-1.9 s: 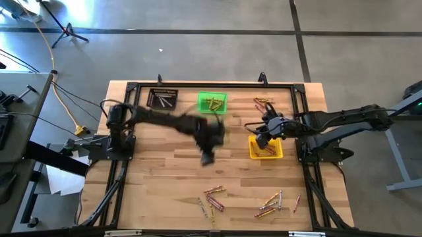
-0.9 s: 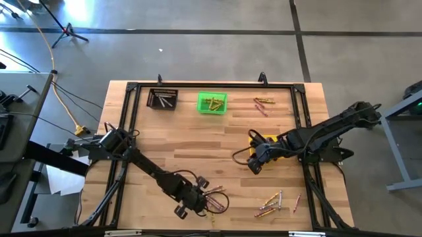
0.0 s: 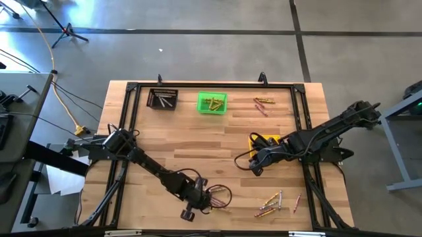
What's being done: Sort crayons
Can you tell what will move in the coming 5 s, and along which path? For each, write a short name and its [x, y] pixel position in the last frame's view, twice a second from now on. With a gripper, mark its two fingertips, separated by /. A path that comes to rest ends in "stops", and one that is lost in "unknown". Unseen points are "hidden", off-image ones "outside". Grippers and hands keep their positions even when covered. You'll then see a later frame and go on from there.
robot's left gripper: [201, 205]/[200, 205] [186, 202]/[186, 202] [189, 156]/[189, 156] [168, 112]/[168, 112] [162, 98]/[162, 98] [161, 95]/[162, 95] [161, 95]/[163, 98] [183, 95]/[186, 97] [190, 89]/[192, 92] [190, 97]/[192, 99] [190, 98]/[192, 100]
robot's right gripper: [250, 161]/[252, 158] [255, 152]/[257, 149] [258, 136]/[260, 133] [255, 129]/[257, 126] [253, 126]/[255, 124] [252, 125]/[255, 123] [252, 124]/[255, 123] [260, 111]/[263, 110] [261, 111]/[265, 109] [263, 115]/[268, 112] [262, 117]/[266, 114]

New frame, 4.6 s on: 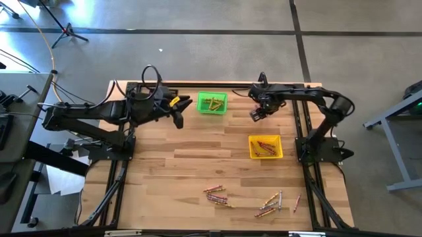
pink crayon: hidden hidden hidden [262, 106] hidden hidden hidden [266, 144] stops
robot's left gripper: [190, 97]/[192, 99] [190, 98]/[192, 100] [190, 103]/[192, 106] [186, 100]/[188, 103] [184, 97]/[186, 99] [181, 86]/[183, 89] [178, 81]/[180, 84] stops
robot's right gripper: [263, 116]/[268, 113] [262, 117]/[266, 114] [261, 117]/[264, 116] [264, 119]/[264, 119] [257, 124]/[257, 124] [270, 151]/[270, 150] [267, 145]/[271, 143] [263, 117]/[267, 116] [269, 110]/[272, 109] [273, 101]/[276, 99] [273, 102]/[276, 100]

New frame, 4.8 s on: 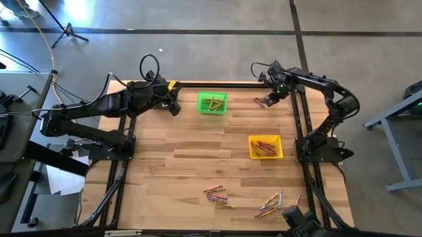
yellow crayon: [266, 101] hidden hidden hidden hidden hidden [214, 100] [211, 107] stops
robot's left gripper: [180, 83]/[182, 85] [179, 82]/[182, 85] [179, 82]/[182, 85] [179, 82]/[182, 85] [180, 83]/[182, 86] [180, 83]/[182, 86] [181, 84]/[183, 87] [180, 89]/[182, 91] [179, 90]/[182, 92] [181, 92]/[183, 95] [181, 95]/[184, 97]
robot's right gripper: [273, 101]/[277, 99] [271, 102]/[274, 100] [268, 105]/[271, 103] [266, 107]/[268, 106] [266, 105]/[266, 105] [226, 91]/[226, 91] [215, 99]/[215, 98] [229, 104]/[232, 101] [254, 98]/[257, 96] [259, 101]/[262, 98] [258, 105]/[262, 103]

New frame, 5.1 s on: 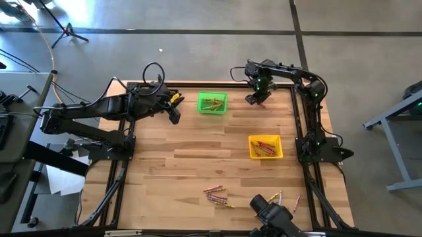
yellow crayon: hidden hidden hidden [263, 93] hidden hidden hidden [263, 93] [263, 93] hidden [249, 92]
pink crayon: [259, 103] hidden hidden hidden hidden [263, 146] stops
robot's left gripper: [181, 95]/[184, 97] [181, 95]/[184, 97] [181, 95]/[183, 98] [181, 95]/[183, 98] [181, 95]/[183, 98] [186, 87]/[188, 89] [202, 81]/[204, 84] [198, 69]/[201, 71] [198, 67]/[200, 70] [200, 69]/[202, 72] [201, 72]/[203, 74]
robot's right gripper: [258, 106]/[261, 104] [262, 109]/[263, 109] [261, 115]/[262, 115] [263, 146]/[263, 146] [261, 145]/[262, 143] [257, 115]/[259, 113] [262, 99]/[264, 96] [264, 93]/[265, 91] [261, 94]/[262, 92] [261, 96]/[262, 95] [247, 95]/[247, 95]

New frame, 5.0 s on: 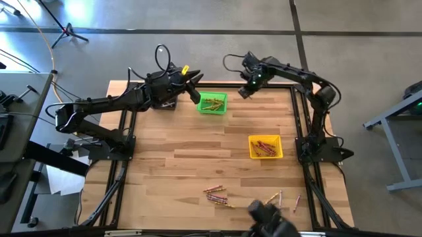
yellow crayon: [249, 92] hidden hidden [212, 101] stops
robot's left gripper: [201, 72]/[203, 74] [202, 74]/[204, 76] [204, 83]/[206, 86] [201, 87]/[203, 89] [197, 92]/[199, 95] [192, 101]/[194, 104] [194, 106]/[196, 108] [196, 132]/[197, 135] [194, 141]/[195, 144] [195, 135]/[195, 139] [195, 131]/[195, 134]
robot's right gripper: [247, 95]/[247, 95] [204, 88]/[204, 88] [207, 99]/[207, 99] [211, 104]/[213, 102] [246, 125]/[249, 122] [263, 151]/[267, 149] [279, 191]/[283, 190] [283, 206]/[288, 205] [277, 207]/[281, 207] [278, 204]/[283, 204] [283, 198]/[284, 198]

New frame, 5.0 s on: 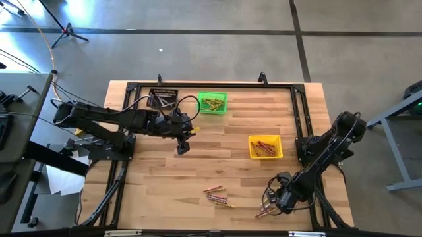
gray crayon: hidden hidden [245, 147] [239, 142] [233, 138] [226, 133] [224, 134] [221, 134] [219, 135] hidden hidden
yellow crayon: [268, 199] [263, 193] [258, 188] [255, 184] [251, 180] [248, 176] [245, 172] [242, 169] [240, 166] [239, 165] [238, 163]
robot's left gripper: [195, 131]/[195, 134] [195, 130]/[196, 133] [217, 127]/[216, 131] [225, 135]/[225, 138] [225, 137]/[225, 141] [225, 137]/[224, 144] [225, 135]/[225, 142] [225, 138]/[225, 144] [224, 143]/[224, 143] [223, 142]/[223, 142] [176, 97]/[176, 97]
robot's right gripper: [283, 198]/[284, 198] [276, 190]/[276, 190] [245, 148]/[245, 148] [227, 136]/[227, 135] [226, 136]/[226, 136] [226, 135]/[226, 135] [225, 136]/[225, 136] [218, 136]/[218, 136] [216, 137]/[216, 136] [216, 137]/[219, 133] [228, 141]/[231, 137]

